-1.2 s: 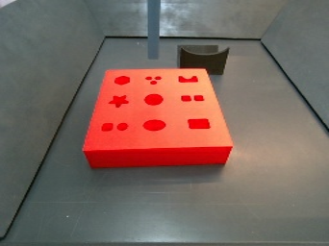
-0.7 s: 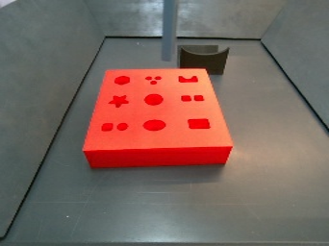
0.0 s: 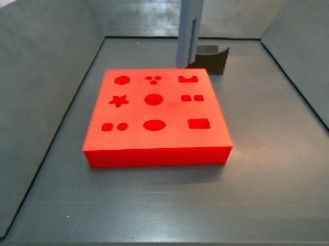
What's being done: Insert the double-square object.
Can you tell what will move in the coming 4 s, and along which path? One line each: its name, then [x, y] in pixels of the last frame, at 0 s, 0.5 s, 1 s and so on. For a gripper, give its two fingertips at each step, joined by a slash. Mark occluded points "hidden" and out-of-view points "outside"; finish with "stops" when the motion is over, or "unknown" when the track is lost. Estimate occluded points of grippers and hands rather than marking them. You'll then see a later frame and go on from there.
blue-gray double-square peg: [191, 16] [188, 26] [193, 36] [206, 46] [204, 50] [203, 55] [201, 60] [197, 67] [194, 71]
robot gripper: outside [196, 2]/[187, 0] [198, 15]/[194, 10] [210, 26]/[207, 20] [208, 31]/[205, 25] [207, 36]/[204, 31] [204, 42]/[202, 36] [200, 48]/[198, 42] [197, 53]/[195, 47]

